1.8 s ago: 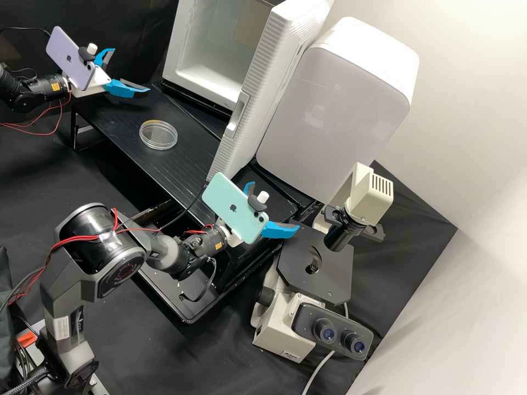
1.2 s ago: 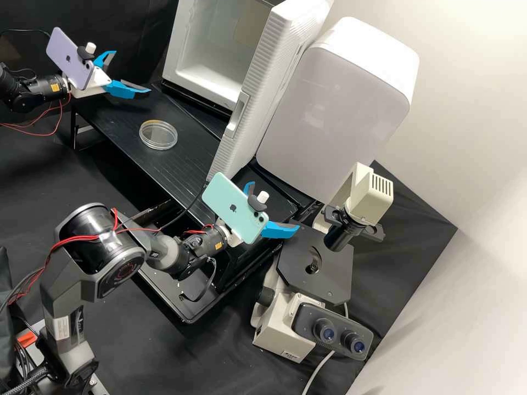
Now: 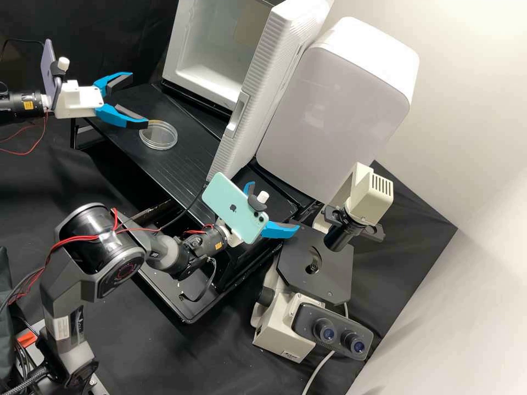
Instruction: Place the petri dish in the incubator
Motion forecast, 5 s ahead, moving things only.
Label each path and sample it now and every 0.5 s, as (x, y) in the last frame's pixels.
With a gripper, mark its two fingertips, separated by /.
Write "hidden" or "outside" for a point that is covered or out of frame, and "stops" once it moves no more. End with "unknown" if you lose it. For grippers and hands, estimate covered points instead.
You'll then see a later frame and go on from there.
robot's left gripper: (141, 124)/(125, 79) (142, 130)/(121, 87) (145, 148)/(125, 104) (145, 149)/(125, 105) (152, 165)/(136, 126) (156, 162)/(140, 123) (160, 156)/(141, 110) (164, 157)/(144, 113) (164, 150)/(152, 125) (164, 144)/(155, 127) (164, 144)/(155, 127)

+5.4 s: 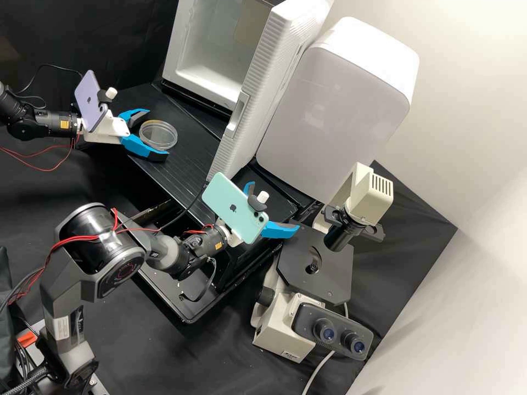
clear petri dish lid: (158, 133) (158, 133) (158, 133) (158, 133) (160, 131) (168, 116) (186, 104) (205, 96) (215, 89) (214, 81) (218, 80)
robot's left gripper: (164, 144)/(155, 126) (164, 143)/(155, 126) (163, 143)/(154, 127) (163, 143)/(154, 126) (163, 141)/(154, 124) (170, 117)/(161, 99) (174, 91)/(166, 73) (208, 105)/(199, 85) (226, 92)/(212, 74) (225, 85)/(207, 67) (229, 85)/(211, 69)

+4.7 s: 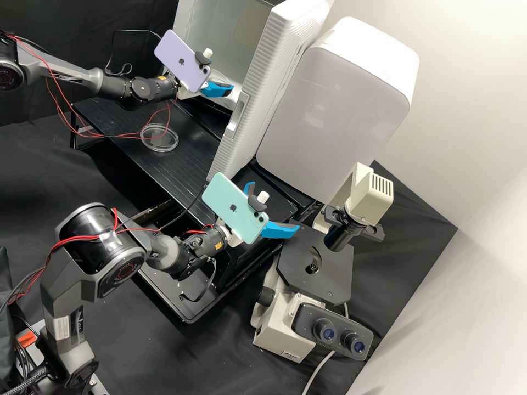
robot's left gripper: (226, 85)/(208, 68) (229, 84)/(211, 68) (231, 84)/(212, 70) (241, 94)/(198, 60) (231, 85)/(213, 70) (230, 87)/(212, 72) (236, 96)/(202, 68) (238, 100)/(196, 66) stops

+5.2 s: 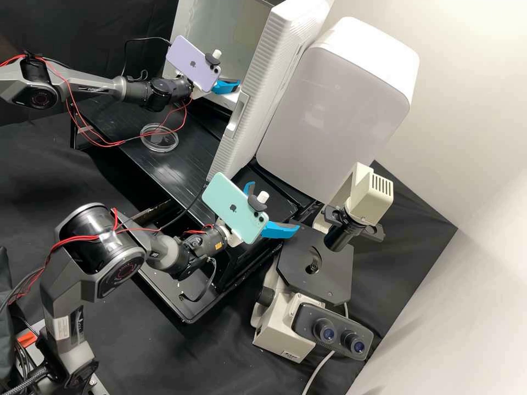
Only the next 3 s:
robot's left gripper: (238, 100)/(196, 66) (238, 100)/(196, 65) (237, 100)/(195, 65) (236, 99)/(195, 64) (234, 97)/(192, 59) (237, 100)/(201, 58) (220, 111)/(187, 63)

